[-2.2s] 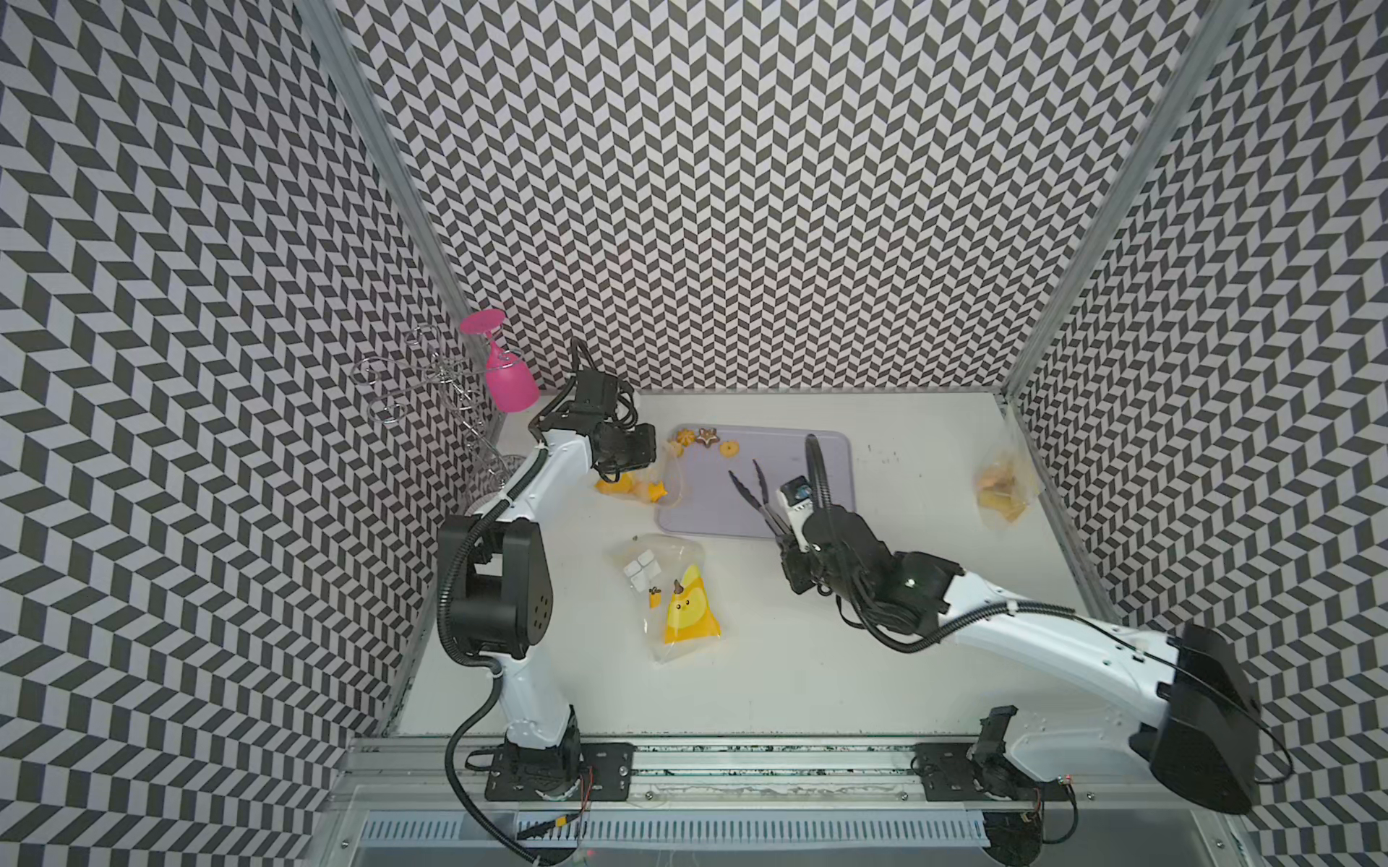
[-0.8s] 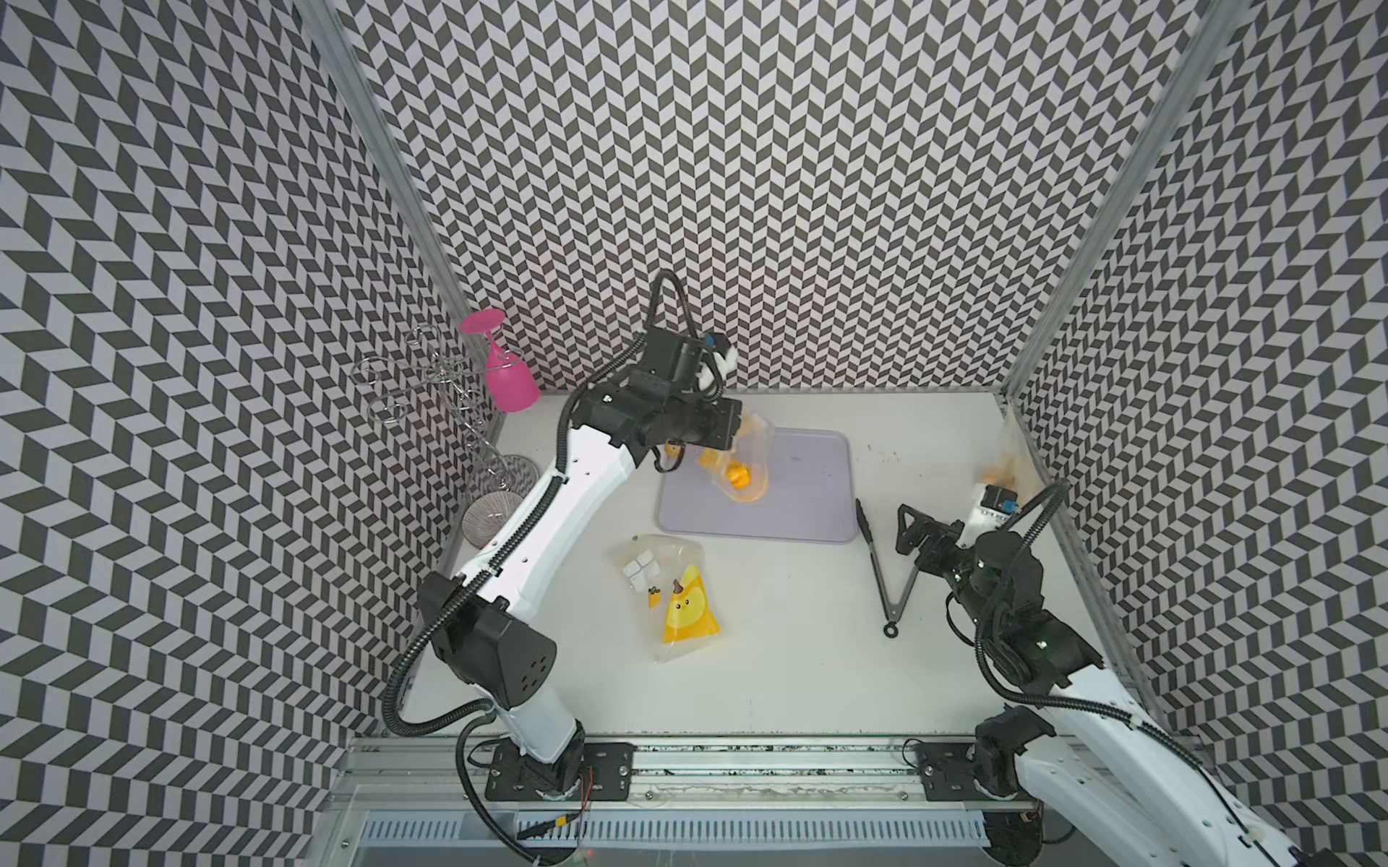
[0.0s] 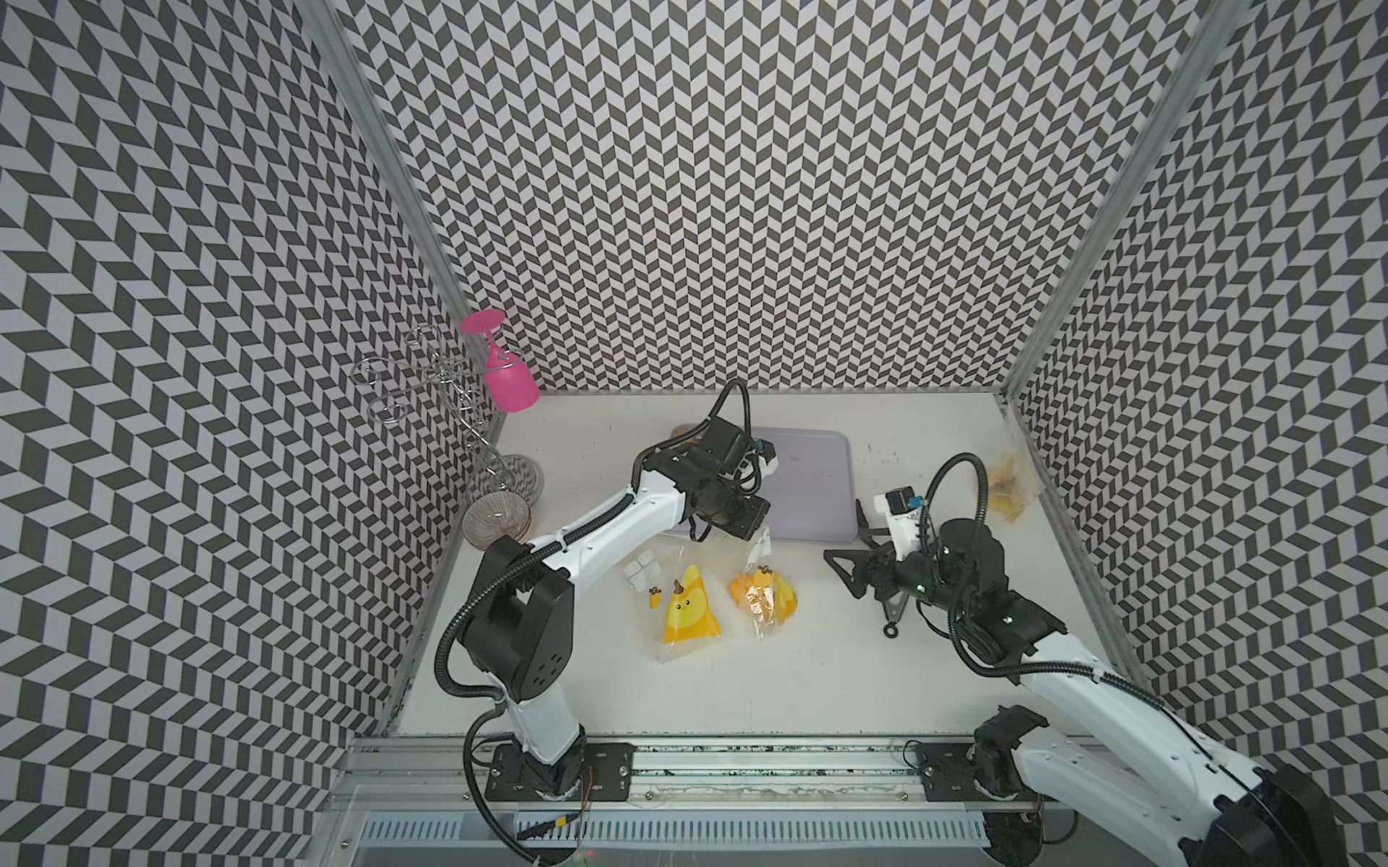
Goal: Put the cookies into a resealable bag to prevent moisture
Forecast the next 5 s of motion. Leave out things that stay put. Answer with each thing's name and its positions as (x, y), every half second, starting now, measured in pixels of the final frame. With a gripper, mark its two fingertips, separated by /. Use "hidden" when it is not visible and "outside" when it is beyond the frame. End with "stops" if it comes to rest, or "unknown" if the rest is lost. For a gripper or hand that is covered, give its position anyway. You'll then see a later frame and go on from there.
clear resealable bag of cookies: (761, 585) (763, 532) (748, 531) (756, 539) (763, 547) (770, 557) (778, 555) (790, 554) (805, 548) stops
left gripper: (761, 529)/(757, 533) (755, 486)/(751, 493) (757, 481)/(753, 488) (763, 490)/(759, 497) (771, 499)/(766, 506) (780, 509)/(776, 515) (785, 510)/(778, 521) (777, 521)/(764, 559) (747, 553)/(787, 597) (787, 573)/(805, 599) (810, 575)/(821, 590)
right gripper: (826, 555)/(857, 596) (818, 555)/(851, 606) (805, 555)/(837, 605) (812, 546)/(842, 597) (798, 543)/(824, 591) (771, 544)/(786, 585) (785, 545)/(791, 573) (818, 537)/(818, 547) (834, 520)/(834, 526) stops

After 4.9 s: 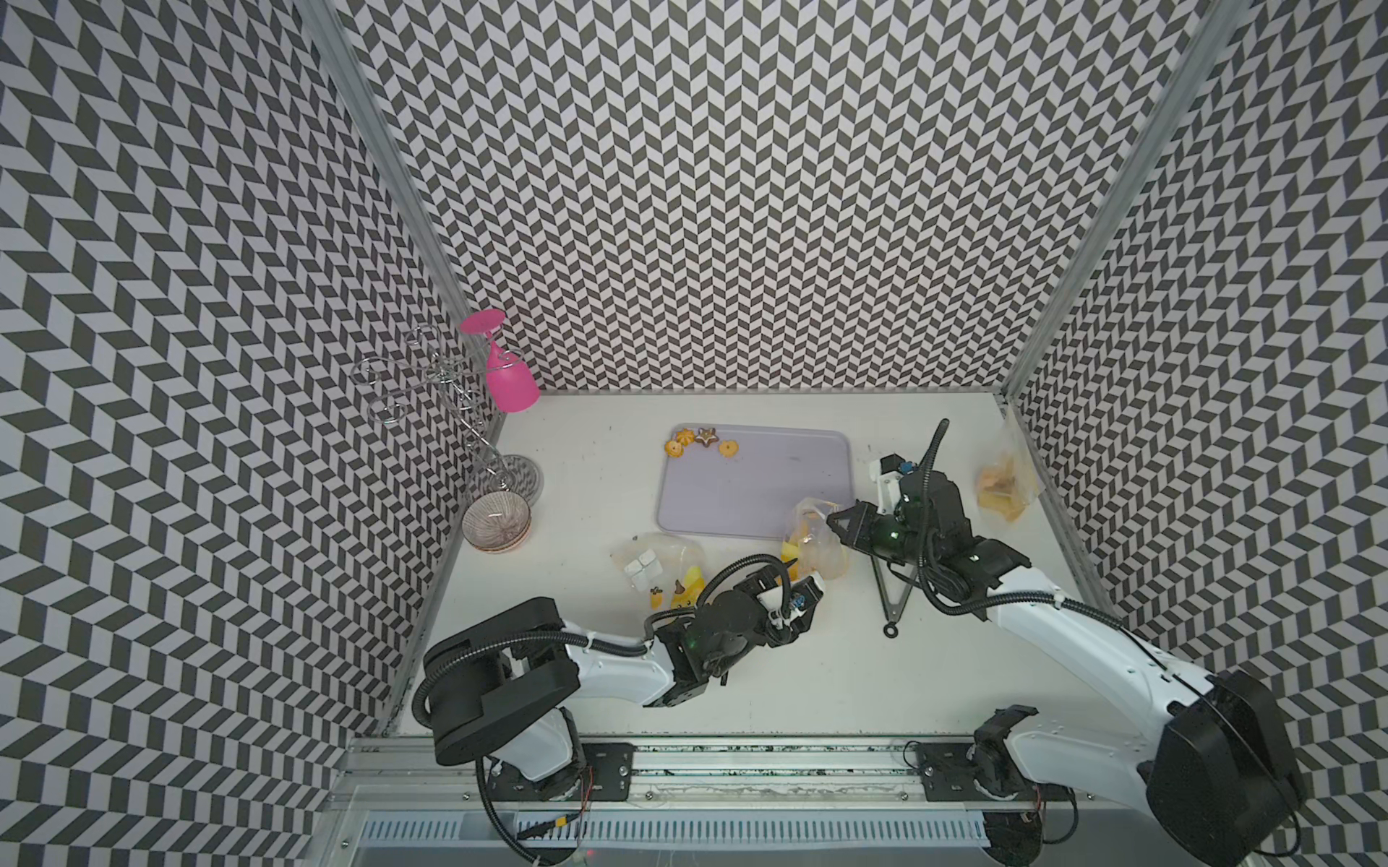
clear resealable bag of cookies: (811, 548) (811, 542) (814, 541) (788, 555) (781, 558) (796, 553) stops
left gripper: (811, 577)/(822, 592) (805, 567)/(815, 579) (801, 566)/(809, 576) (764, 545)/(769, 552) (759, 526)/(762, 532) (763, 533)/(763, 540) (758, 539)/(758, 545) (755, 540)/(755, 547) stops
right gripper: (826, 516)/(828, 522) (829, 516)/(832, 522) (849, 497)/(859, 524) (852, 502)/(872, 542) (851, 517)/(873, 556) (857, 540)/(870, 555) (848, 549)/(850, 582) (836, 540)/(837, 568) (825, 527)/(826, 544) (819, 517)/(821, 526) (837, 525)/(839, 532)

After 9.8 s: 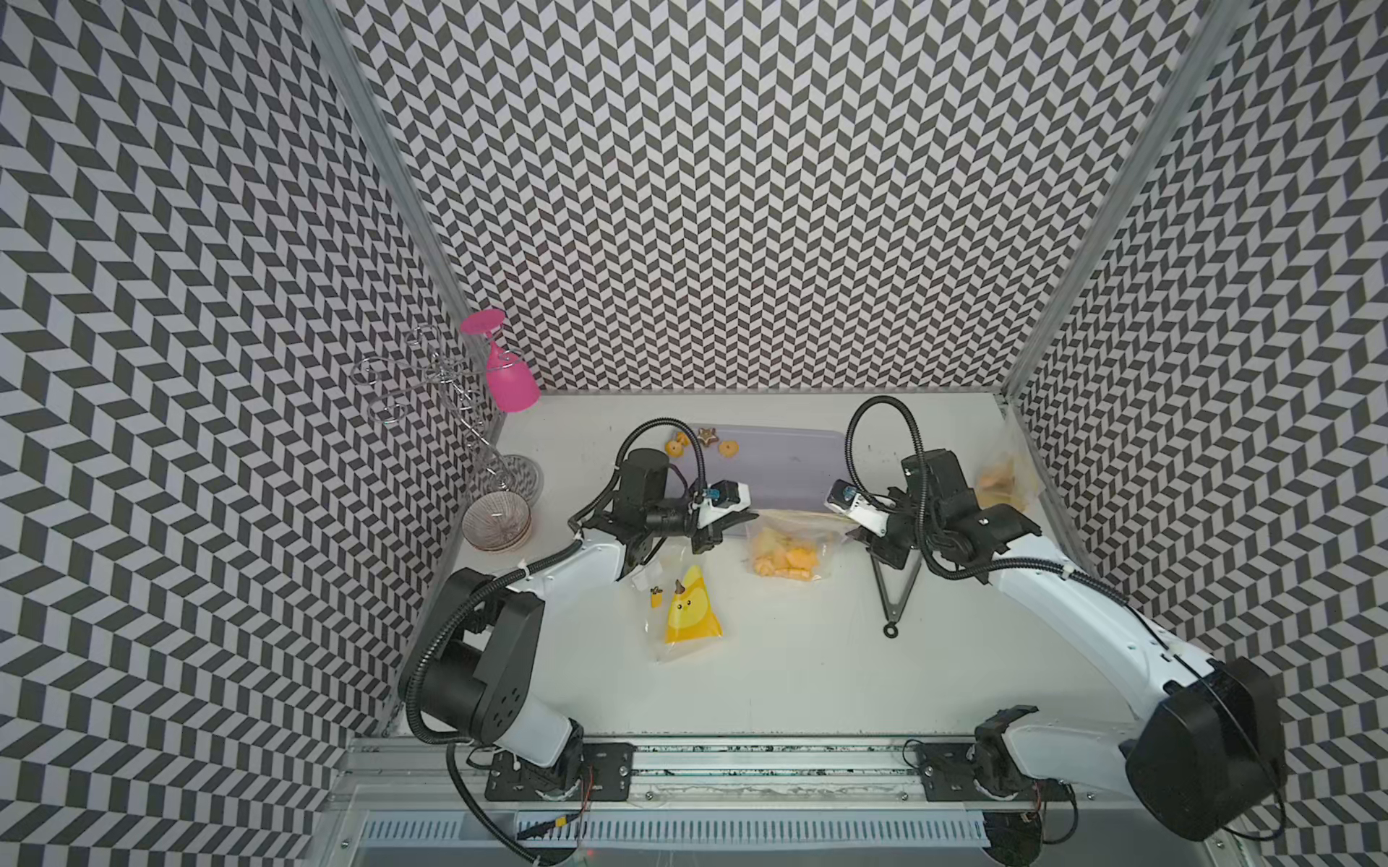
right gripper: (841, 520)/(844, 531) (839, 516)/(841, 525) (837, 516)/(839, 525) (833, 516)/(836, 523) (827, 516)/(830, 522) (822, 516)/(824, 522) (816, 516)/(818, 523) (807, 517)/(809, 524) (799, 519)/(802, 526) (792, 520)/(794, 527) (782, 520)/(784, 527)

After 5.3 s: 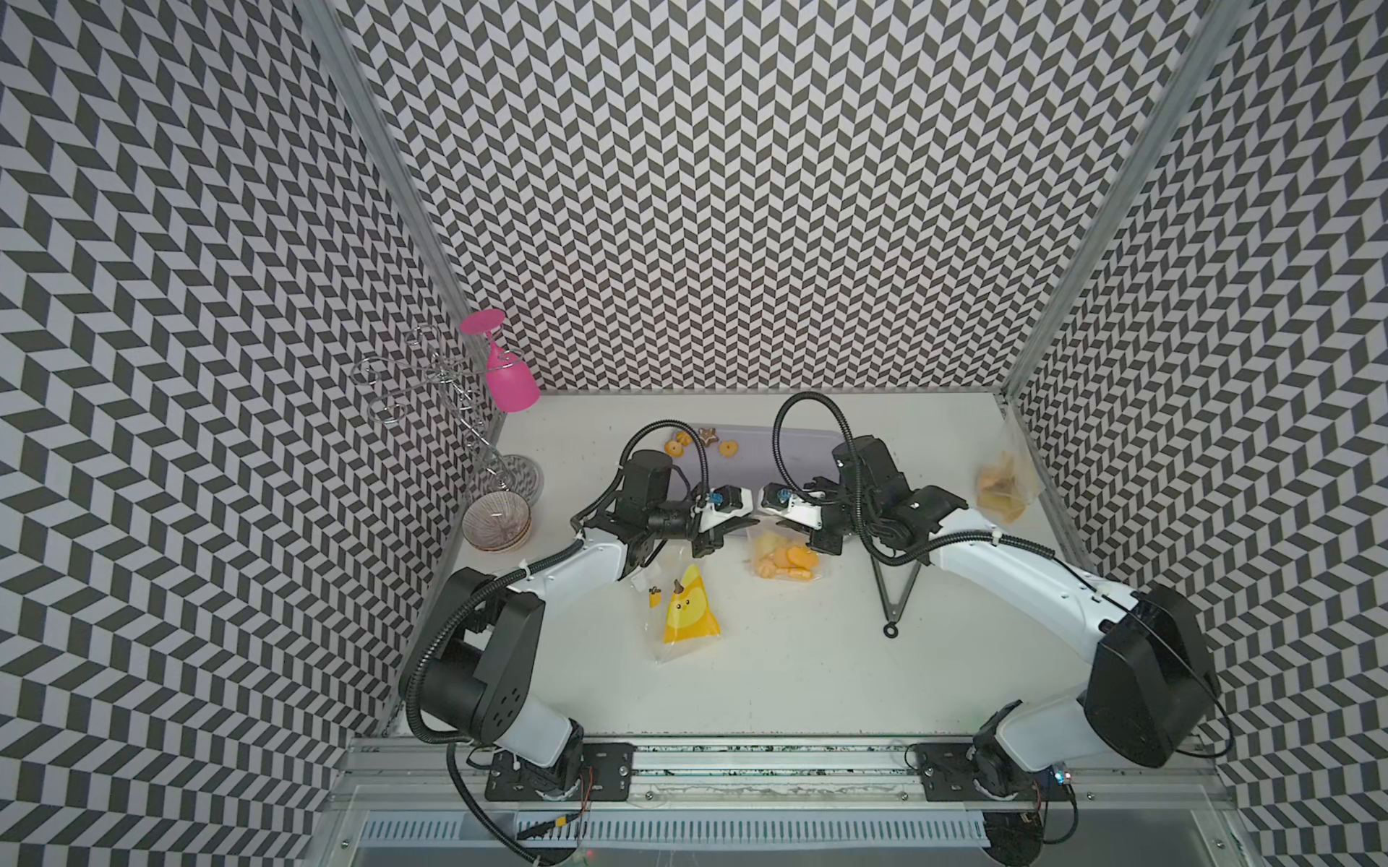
clear resealable bag of cookies: (785, 546) (785, 546) (785, 546) (785, 546) (787, 547) (788, 548) (789, 549) (789, 552) (789, 555) (787, 551) (822, 509)
left gripper: (759, 516)/(761, 522) (759, 518)/(761, 525) (759, 518)/(761, 525) (759, 518)/(761, 525) (760, 519)/(762, 525) (761, 520)/(763, 526) (762, 521)/(764, 527) (766, 524)/(768, 530) (772, 527)/(774, 533) (774, 520)/(776, 527) (731, 451)/(770, 481)
right gripper: (776, 520)/(779, 527) (770, 520)/(772, 527) (766, 520)/(768, 527) (766, 520)/(768, 527) (783, 520)/(786, 527) (801, 520)/(803, 528) (817, 521)/(819, 529) (822, 523)/(824, 530) (826, 525)/(828, 531) (826, 520)/(828, 527) (848, 464)/(852, 470)

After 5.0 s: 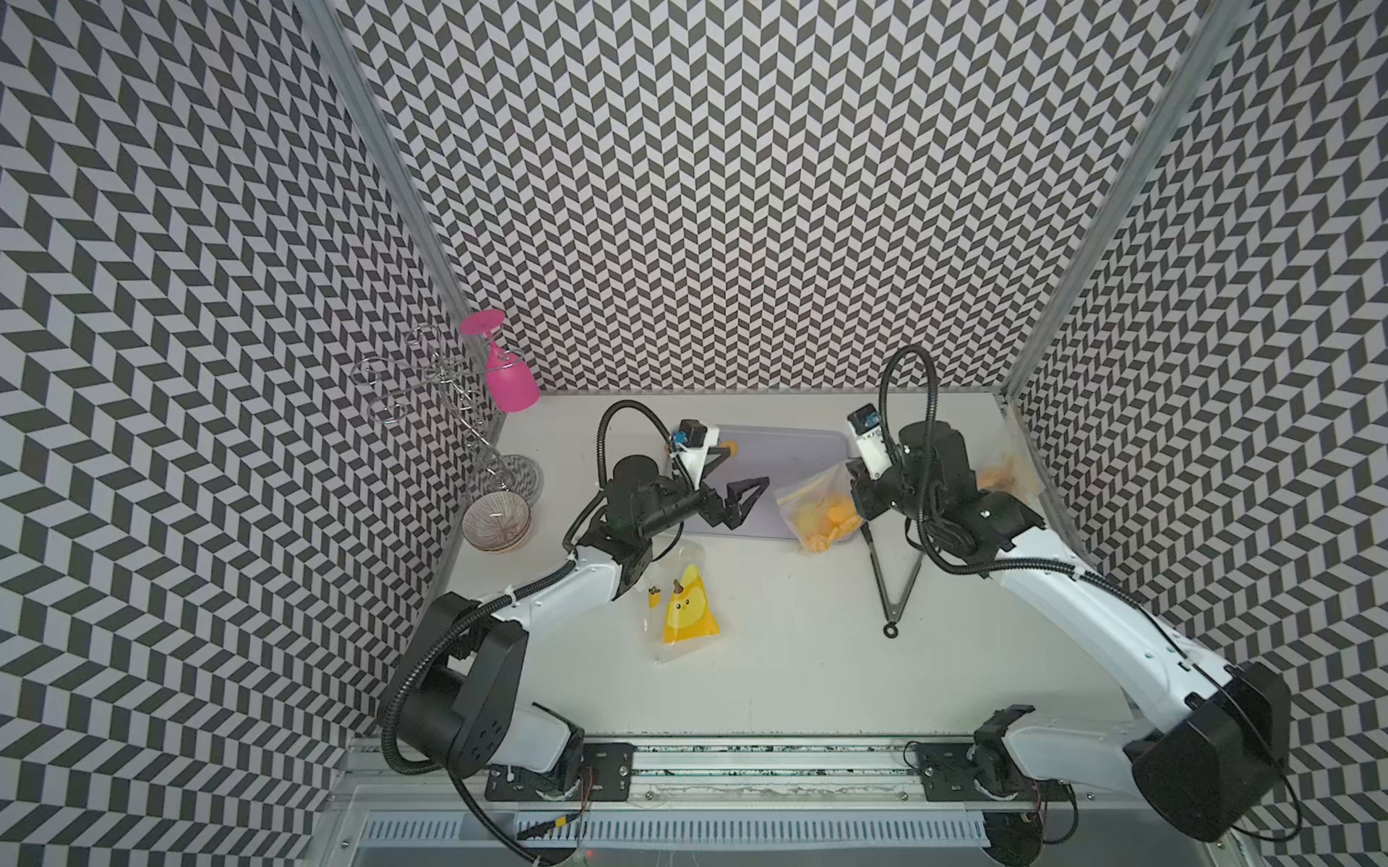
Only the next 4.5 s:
clear resealable bag of cookies: (822, 509) (890, 467) (940, 452) (963, 469) (971, 464) stops
clear bag with yellow chick print: (672, 594) (672, 594) (672, 594) (672, 594) (672, 594) (672, 594) (672, 594) (686, 574) (757, 475) (753, 488)
left gripper: (731, 451)/(770, 481) (717, 458)/(720, 497) (711, 465)/(696, 508) (720, 471)/(707, 515) (724, 485)/(718, 531) (681, 503)/(684, 545) (636, 528)/(643, 564) (621, 512)/(634, 541) (614, 449)/(659, 460) (655, 453)/(698, 479)
right gripper: (848, 464)/(852, 470) (906, 440)/(910, 446) (957, 433)/(961, 440) (976, 446)/(982, 453) (921, 437)/(917, 467) (808, 515)/(815, 551) (708, 586)/(735, 616) (690, 577)/(709, 599) (792, 481)/(794, 494) (792, 492)/(796, 501)

